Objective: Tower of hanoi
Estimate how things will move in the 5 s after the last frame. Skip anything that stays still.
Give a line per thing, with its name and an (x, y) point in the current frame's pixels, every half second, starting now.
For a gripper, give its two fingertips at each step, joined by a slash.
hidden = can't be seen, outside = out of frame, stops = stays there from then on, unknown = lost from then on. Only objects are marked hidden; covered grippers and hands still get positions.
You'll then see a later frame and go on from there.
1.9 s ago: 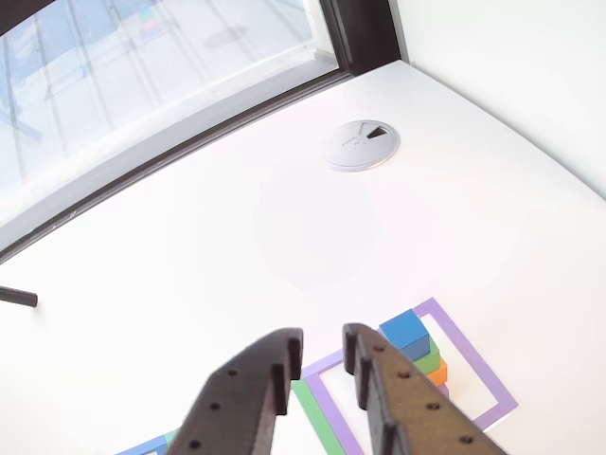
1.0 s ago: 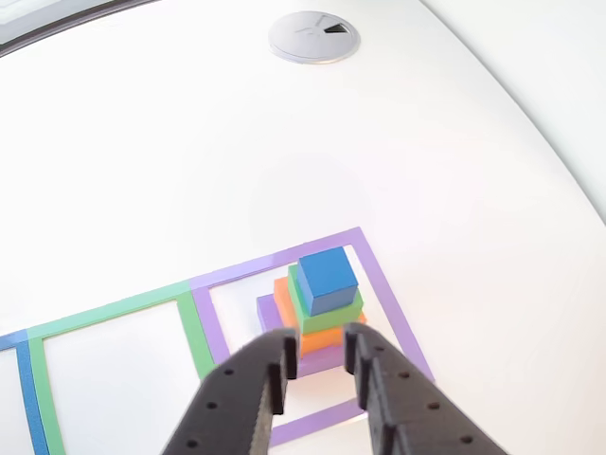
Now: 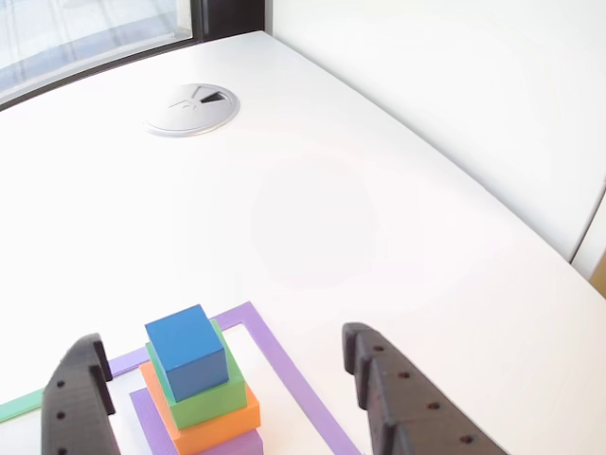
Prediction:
small blue cube: (187, 353) (224, 347) (261, 341) (279, 354) (291, 359) (294, 361) stops
green block: (196, 374) (230, 374) (265, 374) (281, 389) (292, 392) (297, 394) (302, 395) (336, 362) (387, 308) (439, 272) (544, 261)
black two-finger gripper: (94, 336)/(350, 326) (90, 336)/(350, 326) (87, 336)/(350, 326) (85, 337)/(350, 326) (89, 337)/(350, 326) (176, 330)/(350, 326) (232, 326)/(351, 326) (241, 326)/(352, 326) stops

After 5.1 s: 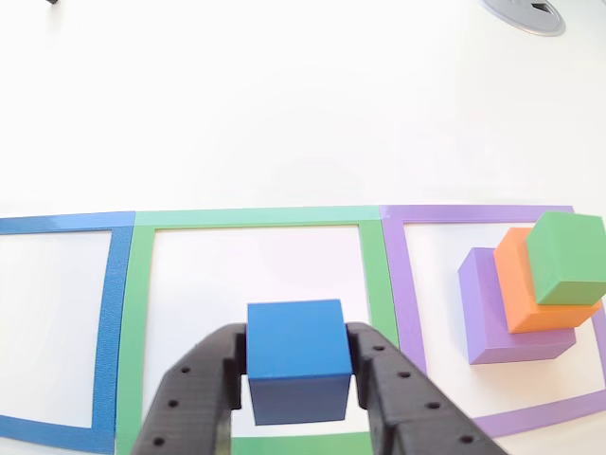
small blue cube: (298, 362) (298, 362) (298, 362) (289, 367) (265, 406) (226, 415) (172, 260) (123, 302) (46, 402) hidden hidden
green block: (568, 259) (604, 272) (604, 234) hidden hidden (493, 322) (334, 166) (260, 191) (199, 258) (197, 327) (181, 360)
black two-finger gripper: (241, 326)/(352, 326) (241, 326)/(352, 326) (241, 326)/(352, 326) (193, 327)/(351, 326) (217, 327)/(350, 326) (278, 328)/(350, 326) (294, 330)/(350, 326) (271, 330)/(350, 326) (153, 329)/(350, 326) (34, 350)/(350, 326) (13, 355)/(350, 326)

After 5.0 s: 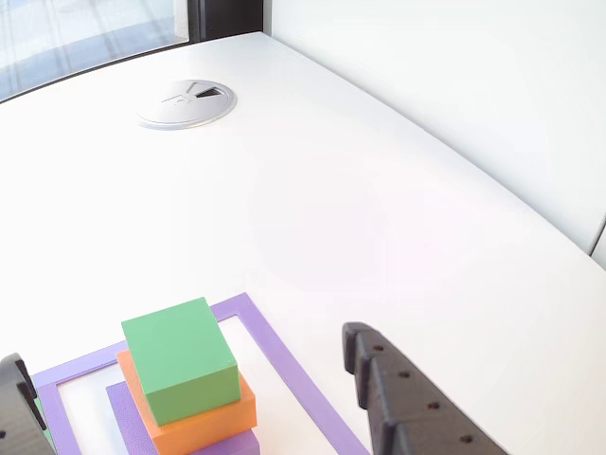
green block: (181, 360) (209, 349) (230, 361) (250, 354) (266, 357) (275, 360) (279, 358) stops
black two-finger gripper: (13, 355)/(350, 326) (13, 355)/(350, 326) (13, 355)/(350, 326) (13, 355)/(350, 326) (55, 345)/(350, 326) (115, 334)/(351, 326) (169, 329)/(352, 326) (202, 326)/(352, 326) stops

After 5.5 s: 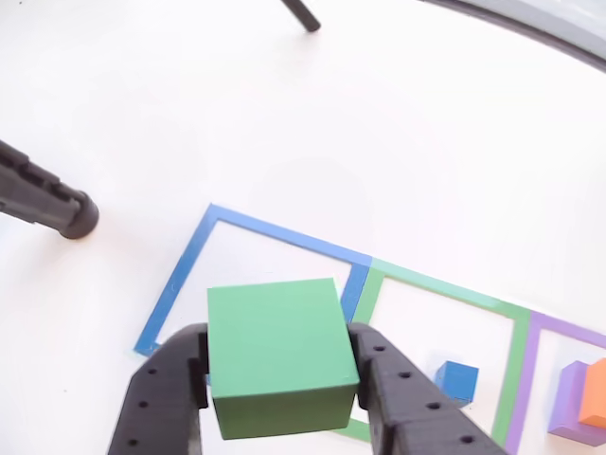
small blue cube: (455, 384) hidden hidden hidden hidden hidden hidden (280, 251) (206, 297) (197, 363) (181, 414)
green block: (282, 357) (282, 357) (282, 357) (282, 357) (271, 357) (233, 332) (168, 270) (102, 260) (45, 327) (8, 390) hidden
black two-finger gripper: (202, 326)/(352, 326) (202, 326)/(352, 326) (202, 326)/(352, 326) (202, 326)/(352, 326) (175, 328)/(351, 326) (178, 329)/(350, 326) (251, 330)/(350, 326) (294, 330)/(350, 326) (243, 331)/(350, 326) (115, 335)/(350, 326) (63, 342)/(350, 326)

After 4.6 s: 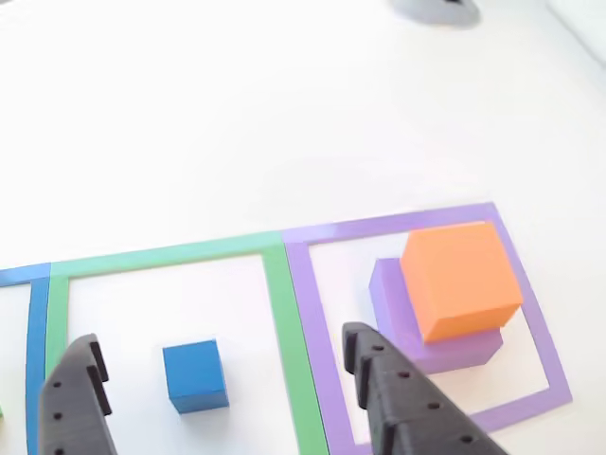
small blue cube: (195, 376) (178, 424) (228, 395) (225, 388) (249, 384) (269, 374) (289, 365) (297, 361) stops
green block: (0, 403) hidden hidden hidden hidden hidden hidden hidden (148, 267) (192, 270) (266, 274)
black two-finger gripper: (90, 336)/(350, 326) (56, 343)/(350, 326) (56, 343)/(350, 326) (56, 343)/(350, 326) (82, 341)/(350, 326) (149, 335)/(350, 326) (215, 329)/(350, 326) (241, 326)/(350, 326) stops

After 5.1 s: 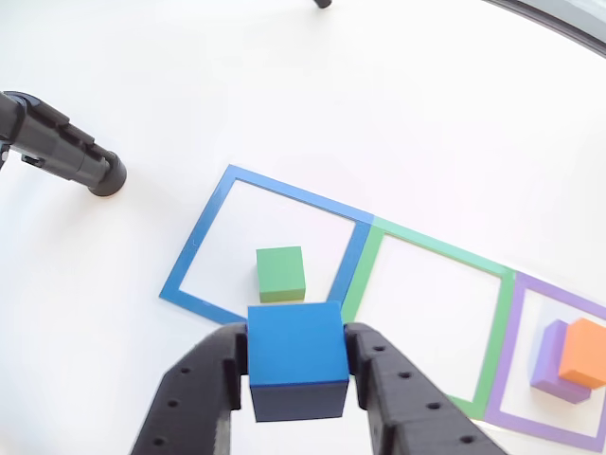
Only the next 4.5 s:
small blue cube: (297, 361) (297, 361) (297, 361) (297, 361) (297, 361) (293, 358) (274, 394) (214, 399) (134, 366) (54, 334)
green block: (281, 275) (290, 346) (305, 397) (300, 413) (282, 403) (283, 390) (266, 418) (211, 417) (135, 383) (60, 349)
black two-finger gripper: (241, 326)/(350, 326) (241, 326)/(350, 326) (241, 326)/(350, 326) (241, 326)/(350, 326) (241, 326)/(350, 326) (194, 327)/(350, 326) (149, 329)/(350, 326) (174, 329)/(350, 326) (229, 330)/(350, 326) (285, 331)/(350, 326)

